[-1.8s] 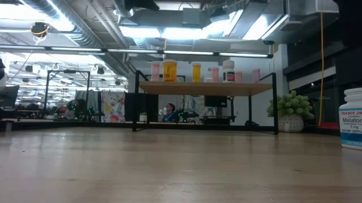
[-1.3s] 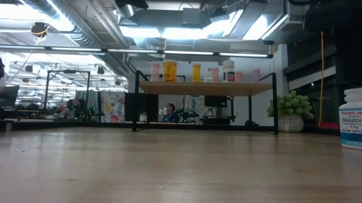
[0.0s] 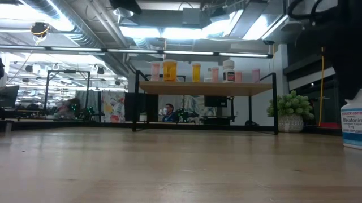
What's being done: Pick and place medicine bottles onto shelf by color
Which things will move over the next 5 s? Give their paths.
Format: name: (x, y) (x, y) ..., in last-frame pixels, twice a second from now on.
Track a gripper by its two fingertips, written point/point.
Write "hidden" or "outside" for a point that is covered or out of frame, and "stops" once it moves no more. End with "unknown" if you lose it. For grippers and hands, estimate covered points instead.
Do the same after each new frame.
white melatonin bottle with blue label: (358, 119) (359, 118) (315, 82) (271, 45) (259, 52) (246, 58) (236, 69) (229, 75) (225, 76) stops
robot's right gripper: (349, 101)/outside (355, 115)/outside (351, 108)/outside (268, 40)/(280, 40) (238, 31)/(246, 31) (236, 40)/(243, 41) (230, 69)/(236, 69) (222, 75)/(228, 77) (220, 74)/(225, 76) (219, 74)/(226, 77) (212, 62)/(220, 66)

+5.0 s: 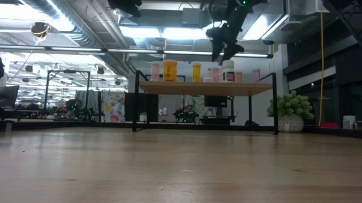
robot's left gripper: (141, 16)/(141, 5) (138, 18)/(138, 8) (110, 1)/outside (102, 24)/(97, 8) (99, 36)/(93, 21) (101, 46)/(94, 31) (101, 49)/(93, 35) (100, 57)/(92, 44) stops
robot's right gripper: (212, 62)/(220, 66) (218, 41)/(227, 47) outside/(236, 0) outside outside/(258, 15) (265, 21)/(262, 41) (265, 22)/(262, 41) (266, 36)/(264, 52) (265, 42)/(263, 54) (269, 56)/(266, 66) (276, 44)/(267, 57)

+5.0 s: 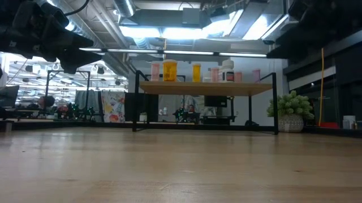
robot's right gripper: (276, 44)/(267, 57) (280, 37)/(272, 52) (298, 43)/(290, 56) (299, 41)/(291, 54) (295, 33)/(285, 47) (298, 28)/(284, 41) (296, 44)/(282, 53) stops

